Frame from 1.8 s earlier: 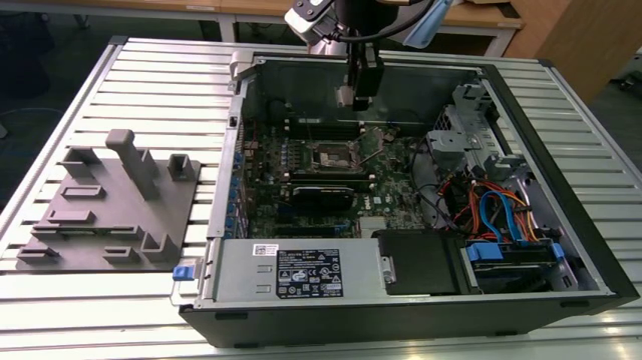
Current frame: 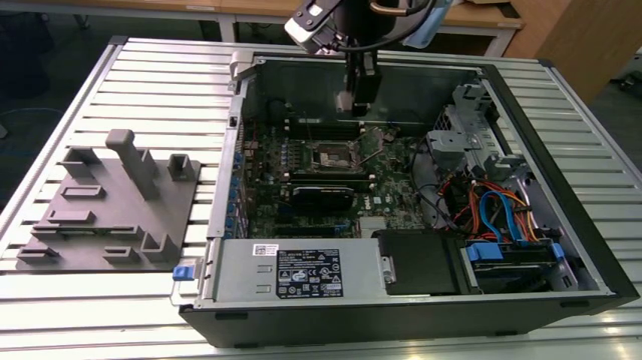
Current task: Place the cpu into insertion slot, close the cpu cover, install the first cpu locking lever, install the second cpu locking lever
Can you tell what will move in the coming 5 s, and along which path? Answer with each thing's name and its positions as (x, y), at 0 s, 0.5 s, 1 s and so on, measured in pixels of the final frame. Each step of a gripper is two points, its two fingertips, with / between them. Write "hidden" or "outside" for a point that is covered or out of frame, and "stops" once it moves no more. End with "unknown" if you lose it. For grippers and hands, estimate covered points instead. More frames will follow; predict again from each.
silver CPU chip: (352, 101) (351, 104) (350, 108) (349, 111) (348, 114) (348, 115) (347, 116) (346, 118) (346, 121) (345, 124) (344, 127)
gripper: (355, 124)/(352, 104) (354, 127)/(351, 107) (353, 131)/(350, 111) (352, 135)/(349, 115) (351, 136)/(349, 116) (351, 136)/(348, 116) (351, 137)/(348, 118) (351, 139)/(348, 119) (350, 142)/(347, 123) stops

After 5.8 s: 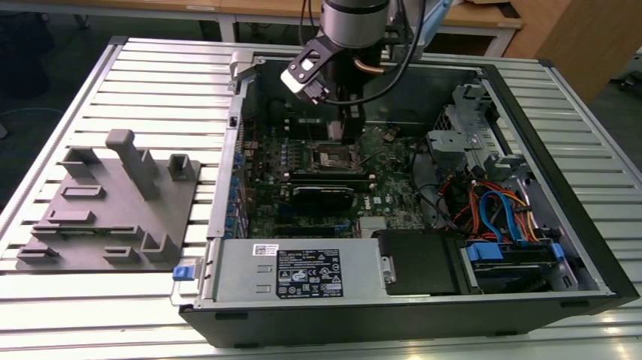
silver CPU chip: (342, 130) (341, 133) (341, 135) (341, 135) (341, 135) (340, 136) (340, 140) (339, 143) stops
gripper: (345, 150)/(343, 130) (345, 153)/(342, 134) (344, 155)/(341, 135) (344, 155)/(341, 136) (344, 155)/(341, 135) (344, 156)/(341, 136) (343, 158)/(341, 139) (342, 161)/(339, 142) stops

